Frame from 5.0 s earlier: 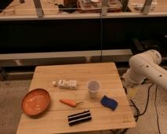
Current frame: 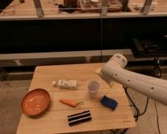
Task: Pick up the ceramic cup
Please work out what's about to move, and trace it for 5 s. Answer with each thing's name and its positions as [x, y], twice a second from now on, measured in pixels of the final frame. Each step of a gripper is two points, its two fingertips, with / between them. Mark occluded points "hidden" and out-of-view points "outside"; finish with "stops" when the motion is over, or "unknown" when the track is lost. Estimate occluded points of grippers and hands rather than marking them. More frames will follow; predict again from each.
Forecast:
robot's right gripper: [109, 85]/[95, 73] [107, 86]/[92, 75] [106, 88]/[91, 77] [105, 88]/[91, 78] [105, 89]/[91, 78] [104, 89]/[91, 78] [104, 89]/[91, 78] [104, 89]/[91, 79] [104, 89]/[91, 79] [104, 90]/[91, 79] [106, 86]/[92, 75]

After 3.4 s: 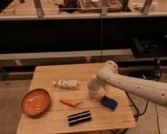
robot's right gripper: [104, 89]/[91, 79] [104, 89]/[91, 79] [104, 89]/[91, 79] [105, 87]/[92, 76] [109, 88]/[93, 81] [112, 90]/[96, 87] [109, 90]/[93, 88] [108, 87]/[93, 85] [107, 89]/[92, 88] [106, 88]/[91, 86] [106, 89]/[91, 87]

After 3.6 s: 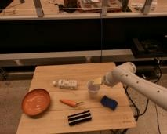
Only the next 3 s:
translucent plastic cup: [93, 89] [93, 89] [93, 89] [93, 89] [94, 88] [95, 88] [96, 84]
robot's right gripper: [108, 86]/[92, 85] [107, 89]/[92, 88] [106, 89]/[91, 87] [106, 89]/[90, 87] [103, 89]/[92, 88] [99, 89]/[95, 89] [100, 85]/[96, 85]

